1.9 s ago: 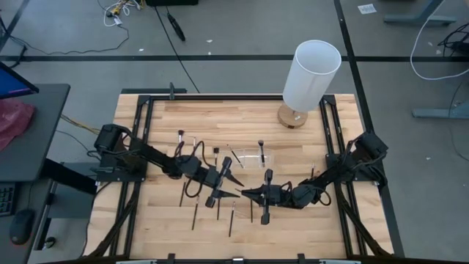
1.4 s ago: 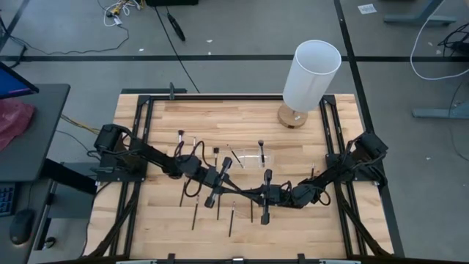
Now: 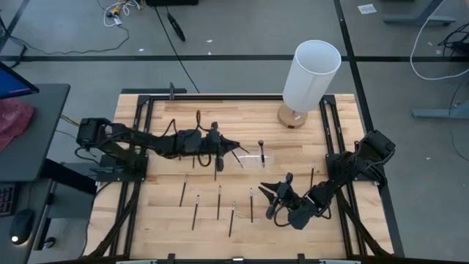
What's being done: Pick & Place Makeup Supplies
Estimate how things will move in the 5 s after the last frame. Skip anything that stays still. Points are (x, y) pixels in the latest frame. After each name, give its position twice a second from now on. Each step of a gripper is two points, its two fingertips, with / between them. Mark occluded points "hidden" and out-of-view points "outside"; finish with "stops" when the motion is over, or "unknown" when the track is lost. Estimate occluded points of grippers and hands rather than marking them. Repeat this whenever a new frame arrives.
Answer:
thin black makeup brush: (237, 145) (246, 150) (254, 155) stops
robot's left gripper: (240, 144)/(240, 145) (248, 150)/(249, 151) (255, 153)/(255, 154) (252, 147)/(253, 152) (236, 142)/(237, 148) (187, 141)/(189, 146) (183, 156)/(186, 160) (178, 138)/(184, 141) (177, 142)/(185, 145) (180, 146)/(187, 149) (184, 149)/(191, 153)
robot's right gripper: (258, 186)/(260, 183) (257, 182)/(259, 179) (257, 182)/(259, 179) (257, 182)/(259, 179) (257, 182)/(259, 179) (257, 179)/(259, 176) (258, 167)/(261, 164) (253, 165)/(256, 162) (250, 173)/(252, 169) (260, 187)/(260, 183) (264, 172)/(264, 172)

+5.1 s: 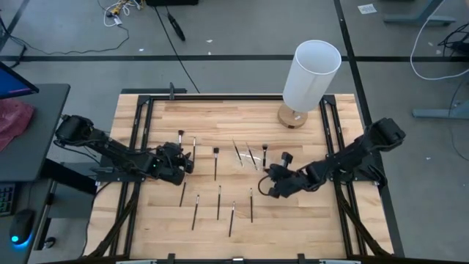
large angled blush brush: (180, 145) (180, 145) (180, 145) (180, 145) (180, 145) (181, 145) (180, 148) (187, 150) (204, 159) (226, 172) (232, 175)
robot's left gripper: (184, 149)/(191, 153) (184, 148)/(191, 152) (177, 141)/(185, 143) (175, 141)/(185, 142) (177, 143)/(181, 144) (179, 144)/(180, 145) (182, 147)/(182, 147) (187, 147)/(188, 148) (210, 158)/(210, 158) (230, 171)/(230, 172) (241, 178)/(241, 179)
robot's right gripper: (265, 170)/(265, 169) (268, 164)/(268, 163) (261, 179)/(261, 178) (260, 178)/(260, 177) (260, 178)/(260, 177) (261, 179)/(261, 179) (261, 181)/(261, 180) (259, 179)/(259, 179) (254, 182)/(254, 182) (245, 183)/(247, 178) (244, 178)/(246, 171)

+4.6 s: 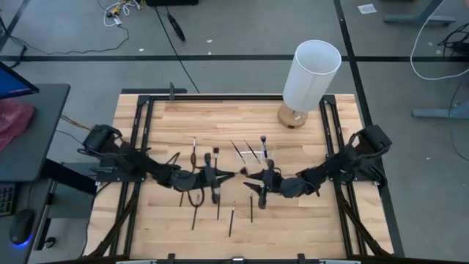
large angled blush brush: (230, 175) (233, 175) (236, 176) (239, 177) (255, 163) (272, 149) (276, 144) (271, 145) (268, 147) stops
robot's left gripper: (235, 174)/(235, 175) (241, 178)/(241, 179) (241, 178)/(241, 179) (240, 175)/(241, 180) (231, 161)/(236, 172) (233, 161)/(238, 172) (233, 161)/(237, 172) (233, 161)/(237, 172) (232, 161)/(237, 172) (232, 161)/(237, 172) (227, 157)/(233, 167)
robot's right gripper: (243, 182)/(245, 176) (244, 177)/(246, 171) (244, 177)/(244, 174) (244, 175)/(244, 175) (264, 162)/(264, 162) (277, 145)/(278, 145) (274, 145)/(274, 145) (268, 146)/(269, 145) (268, 144)/(270, 140) (272, 142)/(275, 136) (269, 174)/(270, 168)

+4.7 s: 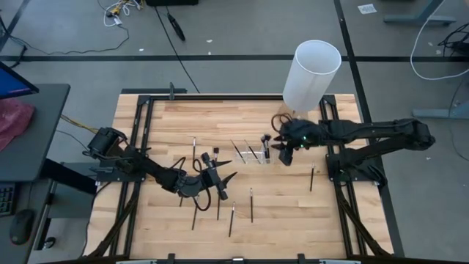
slim brush with rose-gold ferrule: (194, 153) (194, 153) (194, 153) (194, 153) (194, 153) (194, 153) (195, 154) (197, 159) (199, 163) stops
robot's left gripper: (232, 161)/(237, 171) (223, 158)/(229, 168) (192, 159)/(199, 166) (188, 151)/(198, 156) (190, 146)/(196, 149) (192, 149)/(193, 149) (196, 154)/(196, 154) (204, 160)/(204, 160) stops
robot's right gripper: (271, 148)/(273, 141) (275, 190)/(275, 184) (278, 188)/(278, 181) (277, 182)/(277, 176) stops

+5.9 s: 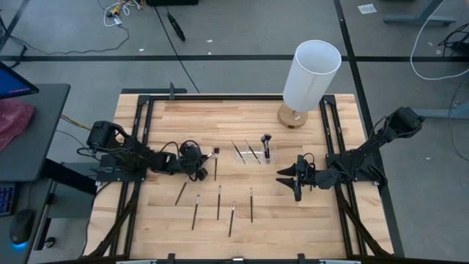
robot's left gripper: (204, 160)/(204, 160) (205, 159)/(205, 160) (206, 160)/(207, 161) (211, 159)/(211, 159) (207, 158)/(209, 164) (202, 150)/(206, 157) (193, 152)/(199, 157) (194, 153)/(200, 159) (197, 155)/(200, 158) stops

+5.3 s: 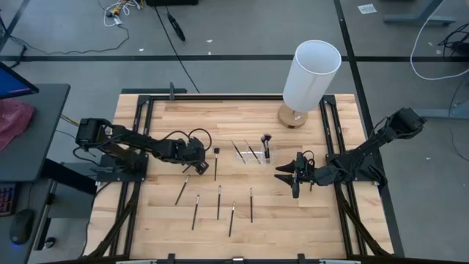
robot's left gripper: (199, 157)/(199, 158) (201, 156)/(201, 156) (199, 153)/(202, 156) (196, 153)/(202, 158) (197, 151)/(203, 158) (200, 152)/(205, 159) (201, 155)/(201, 156) (202, 156)/(202, 157) (206, 158)/(206, 159) (208, 157)/(208, 158) (208, 155)/(208, 155)

